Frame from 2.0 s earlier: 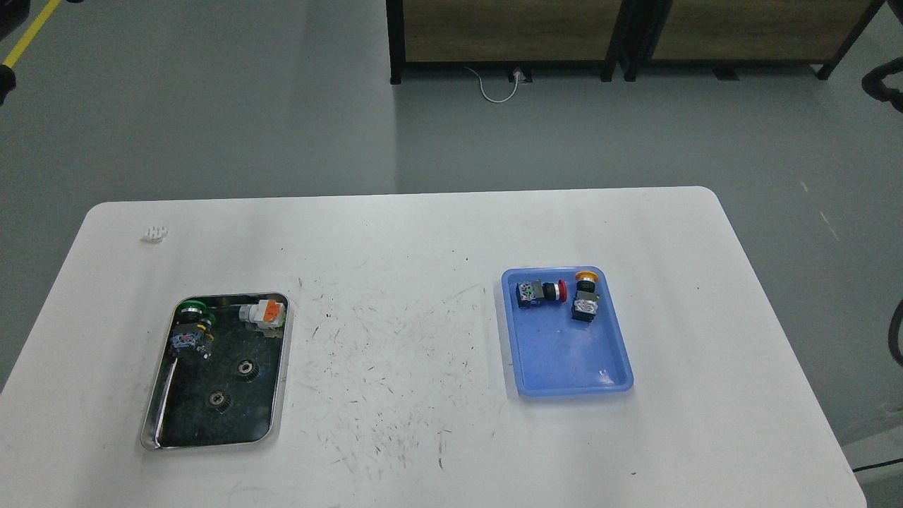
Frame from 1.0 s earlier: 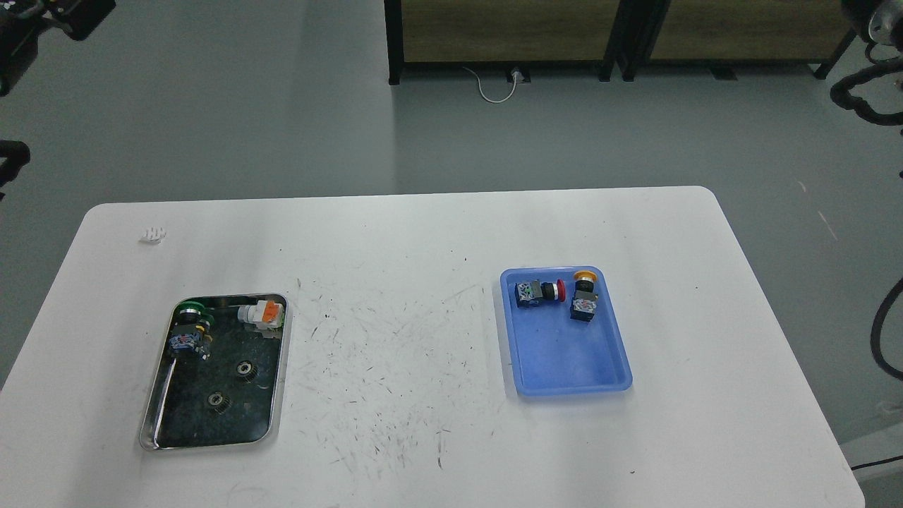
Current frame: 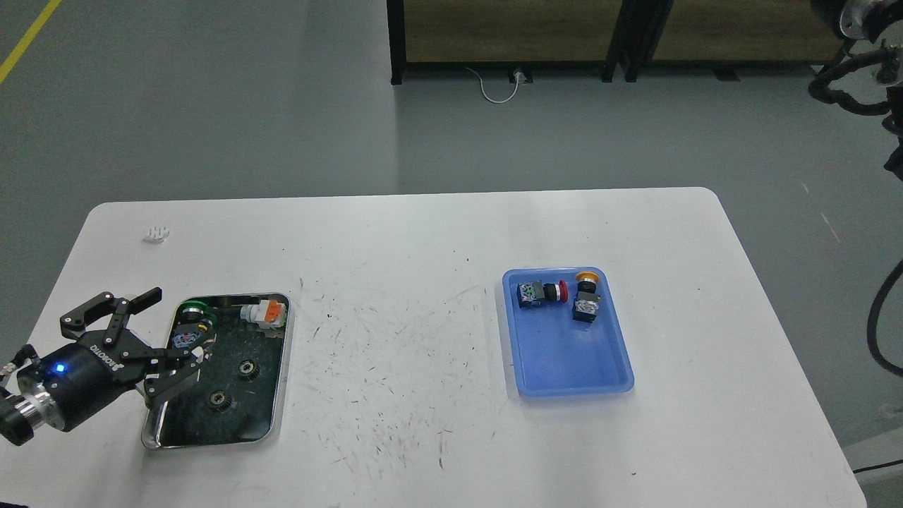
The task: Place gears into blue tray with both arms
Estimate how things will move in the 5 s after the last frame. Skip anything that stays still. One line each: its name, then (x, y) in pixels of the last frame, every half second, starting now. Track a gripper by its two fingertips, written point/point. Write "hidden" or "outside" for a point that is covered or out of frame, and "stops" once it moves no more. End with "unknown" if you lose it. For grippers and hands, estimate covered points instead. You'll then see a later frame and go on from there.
small black gear: (219, 401) (219, 401) (219, 401) (219, 401) (219, 401) (219, 401) (219, 401) (205, 384) (255, 324) (344, 326) (417, 353)
robot's left gripper: (194, 292)/(184, 334) (247, 360)/(234, 399) (238, 383)/(223, 424) (237, 365)/(229, 411) (231, 373)/(222, 415) (227, 381)/(221, 409) (230, 388)/(227, 402) (223, 388)/(220, 398) (258, 315)/(255, 325) (416, 320)/(409, 328) (470, 359)/(462, 365)

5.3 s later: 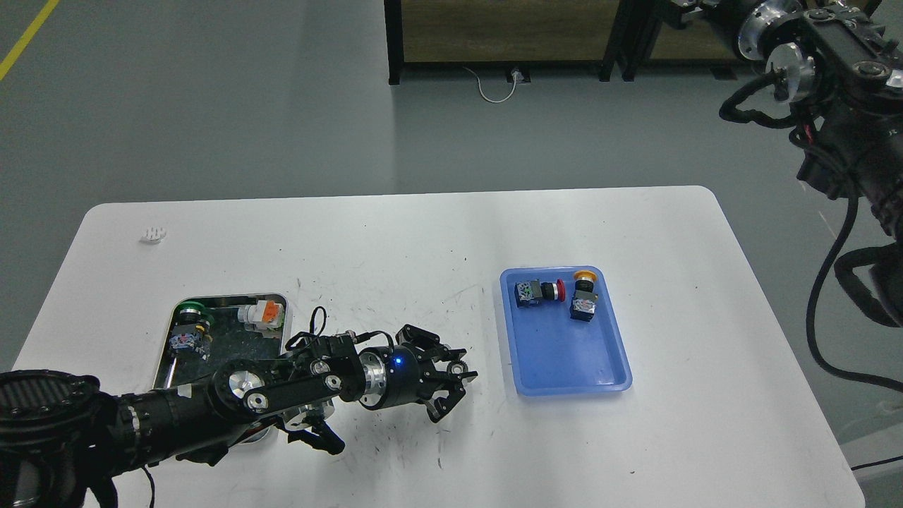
small black gear: (457, 368) hidden (437, 368) (437, 368) (437, 368) (437, 368) (437, 368) (437, 368) (437, 368) (437, 360) (436, 346)
robot's left gripper: (467, 366)/(458, 373) (455, 355)/(427, 376) (426, 214)/(406, 259) (140, 98)/(136, 156) outside outside outside outside outside stops
robot's right gripper: outside/(714, 6) outside/(713, 6) outside/(652, 39) (498, 138)/(521, 184) (450, 254)/(488, 285) (419, 304)/(457, 335) (410, 320)/(445, 348) (408, 328)/(442, 354) (418, 336)/(446, 357) (428, 342)/(441, 351) (432, 326)/(442, 333)

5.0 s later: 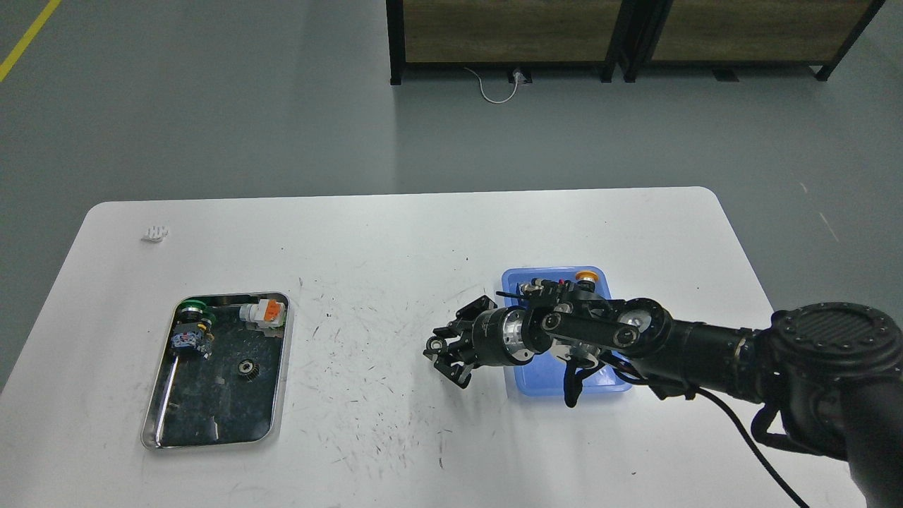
small black gear: (436, 346) (493, 326) (542, 354) stops
robot's left gripper: outside outside outside outside (61, 138)/(55, 197) (244, 284)/(225, 327) (267, 319)/(252, 362) (245, 337)/(228, 379) (251, 345)/(236, 382) (250, 353)/(238, 379) (247, 369)/(240, 381)
robot's right gripper: (432, 323)/(442, 331) (517, 272)/(526, 282) (535, 320)/(559, 346) (528, 255)/(551, 293) (597, 13)/(599, 73) outside/(650, 27) outside/(659, 33) stops

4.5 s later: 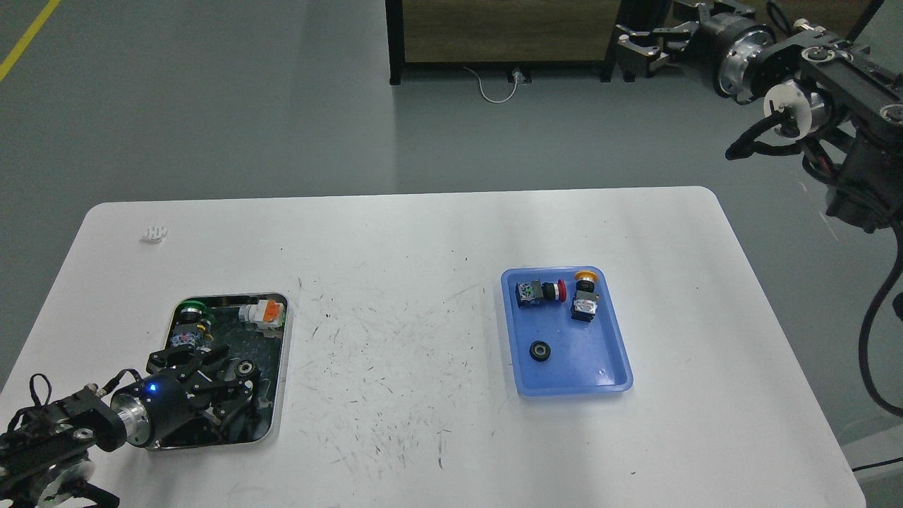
small black gear: (247, 370) (245, 370) (240, 361) (249, 336) (335, 337) (436, 367) (455, 364) (448, 358) stops
robot's left gripper: (250, 354)/(239, 378) (247, 369)/(241, 381) (249, 368)/(245, 377) (244, 338)/(240, 347) (333, 329)/(326, 337) (443, 371)/(434, 377) (468, 359)/(459, 365) (454, 355)/(436, 366) (462, 336)/(427, 363) (318, 156)/(301, 204) (10, 126)/(1, 188)
robot's right gripper: outside/(663, 36) outside/(663, 36) outside/(662, 34) outside/(659, 36) outside/(675, 38) outside/(679, 49) outside/(679, 55) outside/(678, 57) outside/(677, 58) (560, 57)/(572, 113) (421, 208)/(455, 247)

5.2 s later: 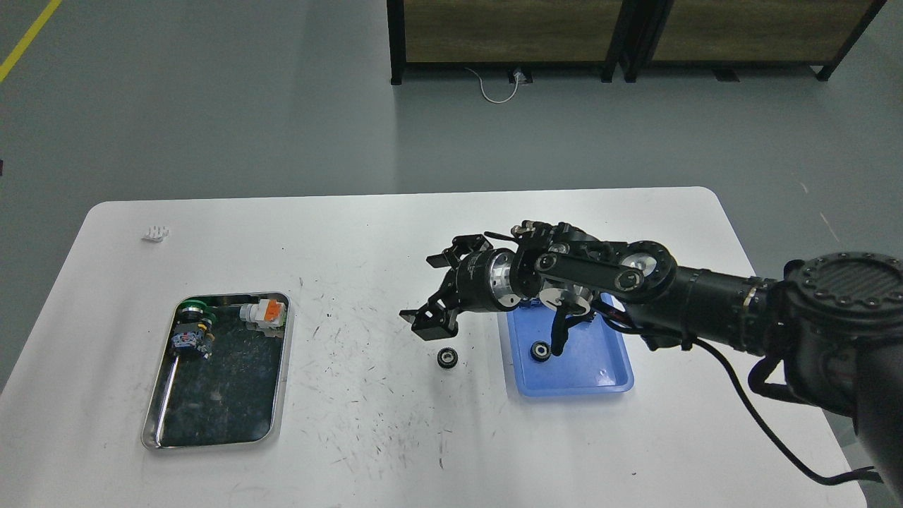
small black gear: (447, 358) (447, 358) (447, 358) (447, 358) (447, 358) (446, 358) (442, 357) (490, 310) (563, 326) (580, 348) (581, 350)
robot's right gripper: (403, 251)/(440, 286) (411, 299)/(446, 334) (427, 316)/(458, 347) (431, 325)/(459, 352) (438, 332)/(460, 353) (442, 331)/(457, 345) (441, 333)/(451, 342) (484, 286)/(492, 296) (560, 298)/(569, 310) (581, 321)/(590, 334) (577, 305)/(601, 340)

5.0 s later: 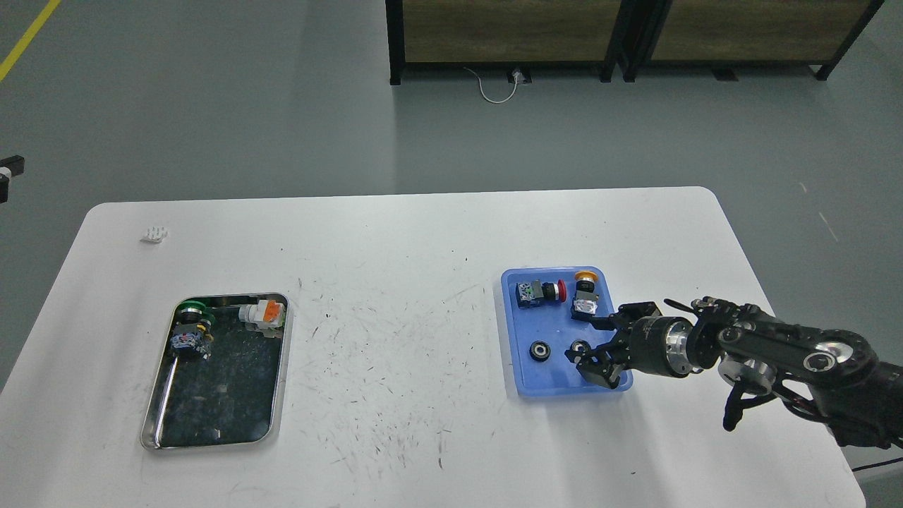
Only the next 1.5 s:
robot's left gripper: outside outside outside/(44, 47) outside/(94, 11)
robot's right gripper: (577, 305)/(601, 340) (577, 181)/(588, 230) outside/(711, 52) outside

